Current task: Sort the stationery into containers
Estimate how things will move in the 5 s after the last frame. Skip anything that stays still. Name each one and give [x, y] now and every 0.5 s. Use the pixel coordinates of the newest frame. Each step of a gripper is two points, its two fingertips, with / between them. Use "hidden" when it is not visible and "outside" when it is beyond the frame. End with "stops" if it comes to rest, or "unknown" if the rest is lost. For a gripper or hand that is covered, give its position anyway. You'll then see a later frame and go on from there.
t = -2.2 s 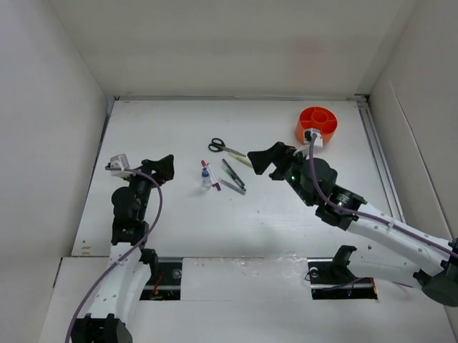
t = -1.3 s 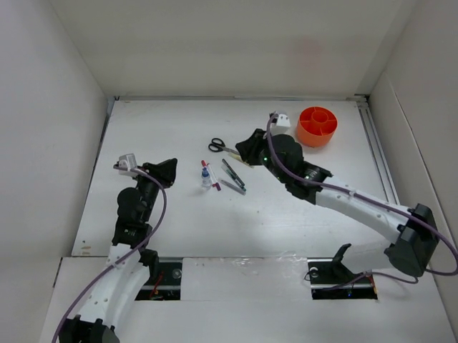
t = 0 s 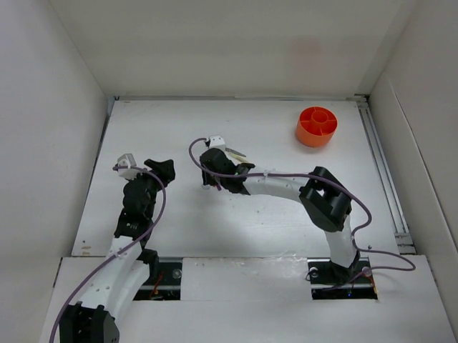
small clear bottle with blue cap: [205, 178] hidden hidden hidden hidden [323, 118] stops
black-handled scissors: [225, 148] [225, 148] [225, 148] [225, 148] [225, 148] [225, 148] [225, 148] [225, 148] [223, 148] [220, 143] [227, 127]
robot's left gripper: [157, 167]/[170, 160] [165, 166]/[177, 161] [178, 166]/[190, 162] stops
robot's right gripper: [204, 175]/[211, 174] [256, 107]/[263, 109] [327, 87]/[333, 92] [326, 104]/[333, 109] [321, 92]/[339, 107] [247, 120]/[247, 120] [228, 133]/[234, 133] [221, 140]/[226, 140] [220, 143]/[223, 143] [220, 143]/[220, 143] [217, 118]/[217, 118]

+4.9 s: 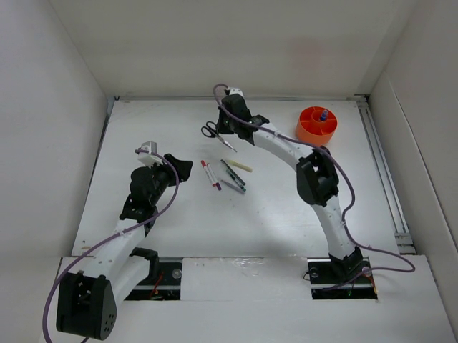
black-handled scissors: [217, 135] [278, 89] [352, 83] [347, 89] [339, 90] [335, 101] [331, 108] hidden hidden [326, 108] [326, 108]
robot's right gripper: [217, 127]/[217, 127] [285, 80]/[285, 80] [363, 79]/[363, 79] [359, 86]/[359, 86] [351, 86]/[351, 86] [346, 96]/[346, 96] [343, 86]/[348, 98] [320, 94]/[320, 94] [232, 155]/[232, 155] [207, 169]/[213, 168] [213, 175]/[217, 174]

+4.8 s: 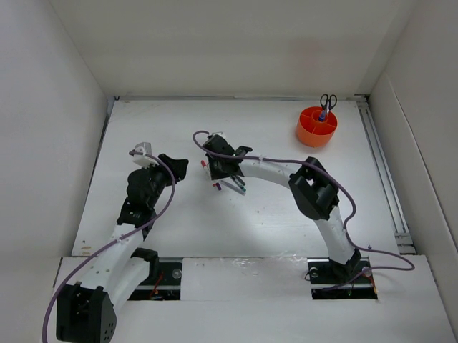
white marker with purple cap: [214, 177] [215, 177] [229, 154] [241, 136] [233, 150] [231, 155] [233, 153] [234, 152] [235, 153] [238, 151] [284, 107]
robot's left gripper: [176, 162]/[186, 159] [177, 162]/[187, 159] [177, 162]/[187, 160] [179, 162]/[189, 160] [213, 169]/[225, 175] [207, 166]/[218, 168] [203, 167]/[214, 168] stops
robot's right gripper: [213, 176]/[216, 175] [212, 175]/[216, 174] [213, 173]/[213, 173] [262, 113]/[263, 113] [247, 137]/[247, 137] [240, 145]/[240, 145] [233, 140]/[244, 145] [237, 144]/[244, 147] [234, 148]/[238, 150] [239, 150]/[240, 151] [283, 96]/[284, 97]

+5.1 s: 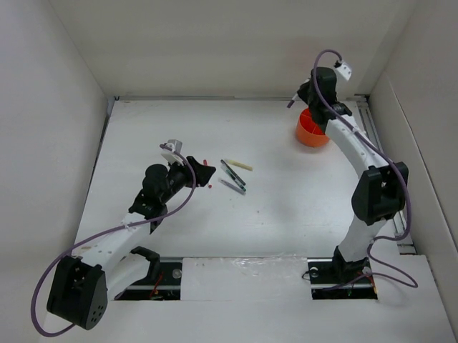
white marker with purple cap: [298, 94] hidden hidden [310, 102] [310, 103] [310, 106] [306, 117] [304, 124] stops
robot's left gripper: [203, 166]/[214, 167] [204, 166]/[215, 168] [204, 165]/[215, 167] [203, 164]/[214, 166] [203, 164]/[215, 166] [203, 164]/[215, 166] [203, 164]/[214, 166] [191, 159]/[203, 159] [176, 161]/[189, 158] [174, 161]/[186, 158] [172, 160]/[185, 158]
robot's right gripper: [301, 86]/[303, 87] [327, 88]/[329, 89] [316, 94]/[317, 95] [314, 97]/[316, 97] [315, 98]/[316, 98] [314, 103]/[316, 103] [308, 102]/[314, 105] [273, 91]/[273, 91] [205, 140]/[212, 140] [203, 165]/[214, 164] [203, 165]/[210, 164]

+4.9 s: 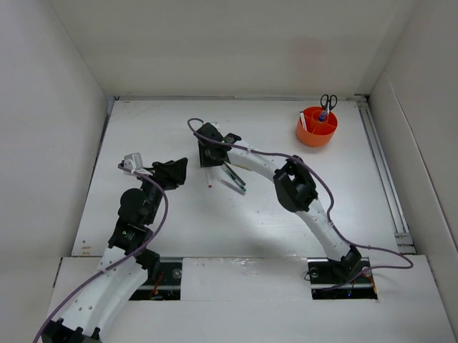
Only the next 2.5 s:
white marker with red cap: [208, 174] [209, 174] [229, 146] [260, 105] hidden hidden
robot's left gripper: [172, 160]/[185, 158] [171, 161]/[183, 159] [171, 162]/[184, 159] [181, 163]/[193, 161] [193, 166]/[205, 166] [193, 165]/[205, 166]
robot's right gripper: [203, 165]/[211, 165] [207, 164]/[209, 164] [205, 166]/[205, 166] [241, 113]/[241, 114] [321, 80]/[321, 80] [323, 89]/[323, 89]

